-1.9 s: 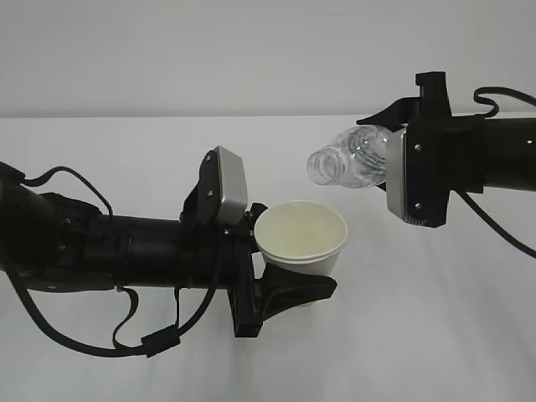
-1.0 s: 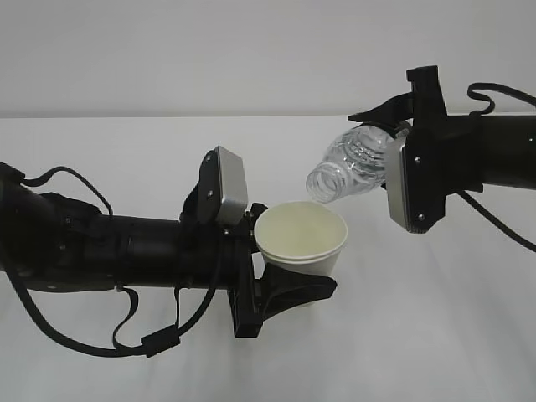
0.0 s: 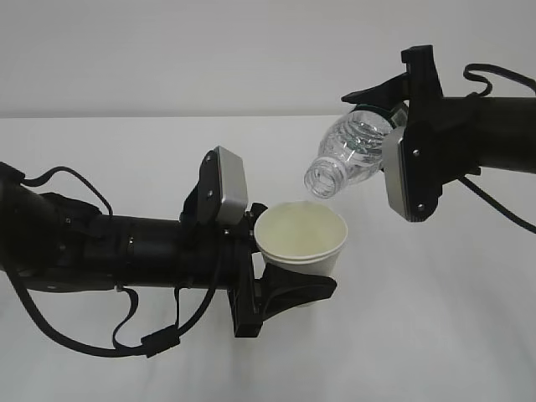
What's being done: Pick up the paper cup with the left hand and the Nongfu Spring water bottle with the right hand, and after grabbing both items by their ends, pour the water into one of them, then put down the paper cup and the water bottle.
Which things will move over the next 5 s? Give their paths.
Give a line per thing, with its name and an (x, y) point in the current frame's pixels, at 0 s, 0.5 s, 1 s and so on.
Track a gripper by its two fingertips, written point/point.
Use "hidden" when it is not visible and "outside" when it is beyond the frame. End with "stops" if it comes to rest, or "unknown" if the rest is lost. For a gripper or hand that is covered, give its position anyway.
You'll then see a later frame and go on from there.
white paper cup: (301, 251) (301, 251) (302, 254) (304, 260) (304, 262) (304, 265) stops
robot's left gripper: (319, 244)/(332, 283) (319, 245)/(332, 283) (321, 243)/(334, 282) (324, 255)/(336, 294) (324, 257)/(335, 296) (325, 260)/(335, 300) stops

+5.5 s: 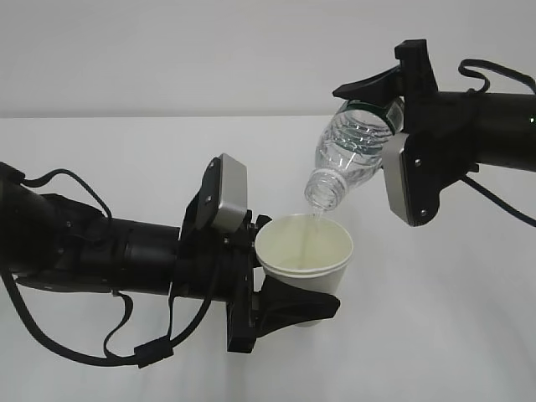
white paper cup: (304, 267) (303, 268) (303, 270) (313, 279) (314, 280) (314, 280) (314, 279) (314, 279) (314, 279) (313, 277) (312, 275)
robot's left gripper: (325, 262)/(335, 302) (323, 263)/(333, 303) (323, 264)/(333, 304) (334, 274)/(343, 318) (334, 275)/(344, 318) (334, 275)/(344, 317) (334, 273)/(344, 316) (334, 273)/(344, 316) (334, 273)/(344, 316) (333, 273)/(343, 315) (331, 270)/(342, 310)

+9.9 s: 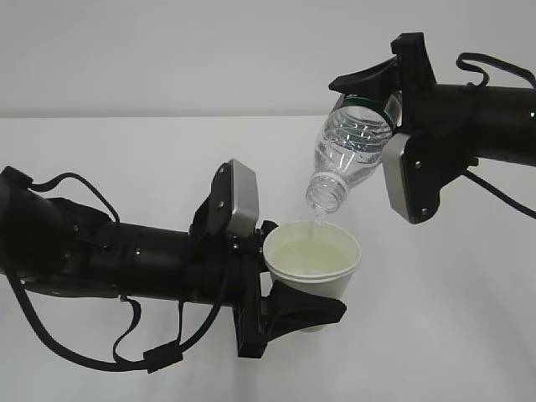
clear water bottle with green label: (360, 138) (360, 137) (360, 135) (360, 133) (360, 126) (361, 114) (368, 82) (385, 51) (406, 48) (426, 52) (439, 80)
robot's right gripper: (345, 130)/(336, 89) (345, 130)/(336, 89) (345, 131)/(336, 89) (344, 131)/(337, 88) (342, 130)/(339, 84) (341, 127)/(343, 79) (342, 112)/(356, 64) (357, 96)/(383, 58) (375, 89)/(408, 61) (388, 101)/(424, 81) (399, 124)/(437, 114)

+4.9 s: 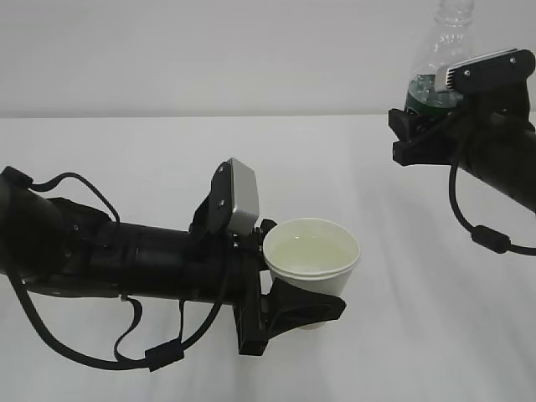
clear water bottle with green label: (437, 75) (449, 101) (449, 124) (446, 144) (447, 150) (442, 168) (439, 177) (438, 179) (438, 182) stops
robot's right gripper: (396, 121)/(433, 110) (408, 140)/(445, 131) (413, 158)/(450, 151) (412, 175)/(448, 169) (410, 179)/(446, 175) (406, 204)/(440, 200) (402, 204)/(435, 200) (397, 206)/(436, 201) (400, 189)/(444, 183) (411, 191)/(456, 185) (421, 195)/(469, 189)

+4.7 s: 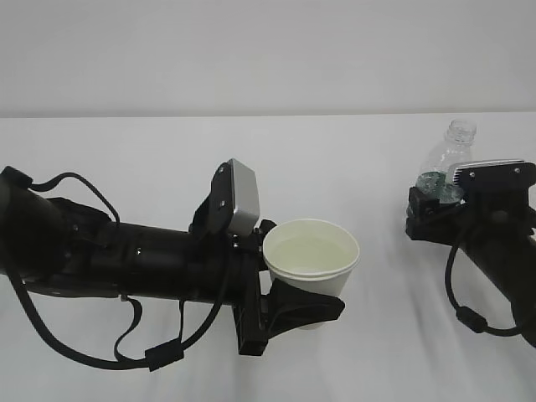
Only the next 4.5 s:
white paper cup: (311, 271) (310, 268) (305, 254) (300, 237) (291, 219) (276, 201) (234, 177) (192, 160) (165, 157) (140, 155)
robot's left gripper: (328, 266)/(340, 305) (327, 264)/(340, 302) (325, 247)/(340, 283) (313, 230)/(332, 262) (302, 207)/(324, 234) (284, 196)/(309, 219) (240, 174)/(264, 191) (199, 158)/(223, 172) (165, 148)/(190, 158) (137, 154)/(163, 161)
robot's right gripper: (413, 200)/(459, 194) (423, 193)/(471, 186) (445, 204)/(496, 195) (456, 223)/(507, 213) stops

